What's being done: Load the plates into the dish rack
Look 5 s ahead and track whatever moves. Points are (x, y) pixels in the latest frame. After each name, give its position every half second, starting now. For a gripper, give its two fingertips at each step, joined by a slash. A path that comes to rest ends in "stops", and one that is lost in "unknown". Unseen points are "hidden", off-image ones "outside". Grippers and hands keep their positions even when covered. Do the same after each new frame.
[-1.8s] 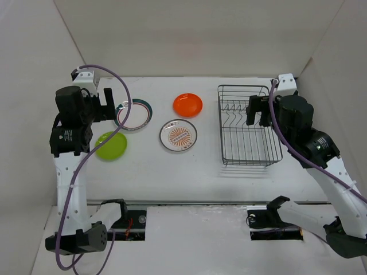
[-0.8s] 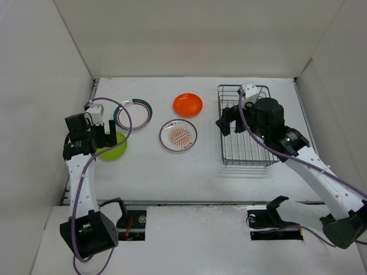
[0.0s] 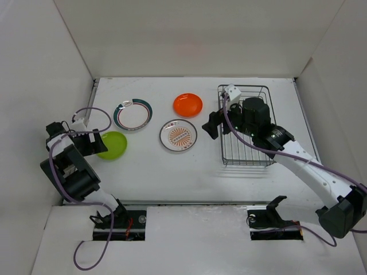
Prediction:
lime green plate: (111, 146) (111, 146) (114, 148) (117, 140) (135, 124) (151, 119) (176, 107) (226, 95) (238, 101) (234, 108) (230, 112)
robot's left gripper: (91, 153)/(106, 149) (93, 150)/(103, 147) (100, 149)/(100, 148) (103, 144)/(103, 144) (119, 108)/(120, 108) (137, 107)/(138, 108) (131, 99)/(146, 108) (130, 98)/(150, 104) (127, 100)/(148, 105) (127, 100)/(148, 105) (143, 90)/(161, 96)
robot's right gripper: (202, 126)/(218, 114) (201, 126)/(217, 114) (199, 126)/(214, 114) (198, 125)/(214, 113) (171, 127)/(179, 113) (158, 124)/(162, 111) (176, 108)/(177, 107) (245, 85)/(247, 86) (248, 98)/(249, 98) (241, 102)/(244, 103) (234, 96)/(254, 96)

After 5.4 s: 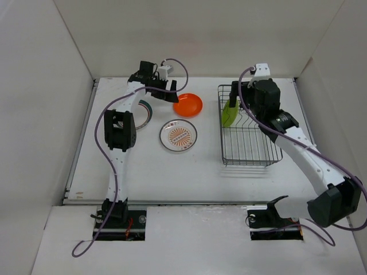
orange plate: (188, 105) (188, 105) (188, 106) (189, 106) (192, 103) (194, 95) (198, 96) (202, 103) (224, 92) (250, 91) (252, 98)
robot's left gripper: (166, 97)/(178, 101) (171, 100)/(182, 102) (174, 100)/(181, 101) (178, 102)/(181, 102) (181, 100)/(182, 100) (181, 78)/(181, 78) (190, 84)/(190, 85) (192, 86)/(193, 86) (182, 78)/(195, 85) (165, 90)/(182, 98) (144, 93)/(163, 100)
robot's right gripper: (231, 94)/(252, 92) (226, 97)/(247, 93) (225, 99)/(246, 95) (227, 100)/(249, 96) (228, 101)/(249, 96) (222, 96)/(241, 91) (206, 93)/(219, 86) (201, 95)/(209, 91) (217, 92)/(219, 92) (266, 85)/(268, 85) (257, 93)/(259, 93)

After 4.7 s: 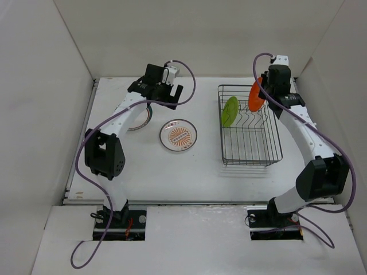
orange plate: (257, 94) (248, 101) (239, 109) (236, 112) stops
white plate with orange sunburst: (178, 135) (178, 135) (178, 135) (178, 135) (178, 135) (180, 136) (181, 139) (183, 128) (183, 125) (230, 90) (265, 92)
robot's left gripper: (159, 97)/(177, 105) (132, 94)/(152, 100) (118, 107)/(138, 111) (145, 122)/(160, 129) (154, 133)/(166, 137) (162, 132)/(167, 133) (168, 132)/(168, 132) (170, 109)/(170, 109) (171, 111)/(171, 112) (155, 98)/(171, 105) (147, 101)/(165, 107)
robot's right gripper: (264, 89)/(266, 90) (254, 96)/(256, 96) (243, 100)/(253, 100) (246, 94)/(266, 96) (243, 93)/(263, 93) (236, 97)/(256, 96) (230, 99)/(250, 96) (207, 112)/(217, 101) (191, 123)/(192, 121) (241, 92)/(242, 92) (274, 96)/(275, 96)

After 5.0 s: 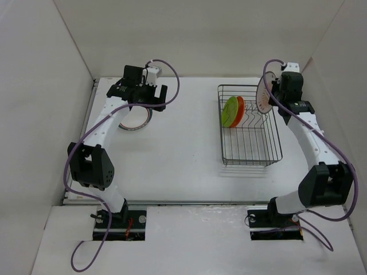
white plate with orange sunburst: (267, 92) (261, 95) (256, 100) (252, 110) stops
white plate with teal and red rim: (133, 115) (133, 115) (133, 115) (133, 115) (133, 115) (133, 115) (136, 116) (144, 120) (151, 124) (167, 118) (224, 85)
robot's left gripper: (147, 101)/(165, 107) (139, 105)/(158, 110) (111, 106)/(131, 107) (96, 117)/(116, 115) (101, 123)/(118, 120) (110, 118)/(120, 115) (120, 115)/(121, 114) (128, 113)/(128, 113) (136, 109)/(137, 109) (137, 111)/(138, 111) (132, 109)/(141, 111)
robot's right gripper: (274, 96)/(275, 96) (269, 98)/(270, 99) (264, 102)/(265, 102) (256, 103)/(271, 103) (255, 87)/(277, 86) (225, 100)/(244, 90) (219, 105)/(236, 95) (202, 116)/(216, 108) (181, 121)/(188, 111) (165, 124)/(171, 115) (202, 96)/(203, 96)

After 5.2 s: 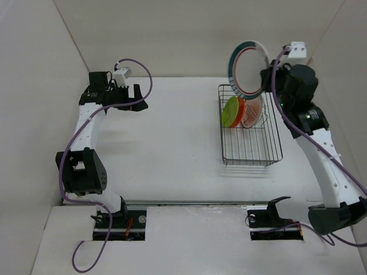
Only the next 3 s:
white plate with teal and red rim: (249, 70) (276, 93) (275, 96) (269, 102) (264, 108) stops
robot's left gripper: (130, 104)/(146, 106) (121, 103)/(140, 103) (121, 103)/(139, 104) (121, 104)/(140, 104) (122, 106)/(141, 107) (100, 78)/(124, 80) (74, 90)/(107, 92)
robot's right gripper: (261, 71)/(262, 71) (289, 91)/(291, 91) (287, 93)/(289, 93) (282, 97)/(283, 97) (273, 95)/(294, 96) (295, 79)/(324, 85) (312, 109)/(344, 115)

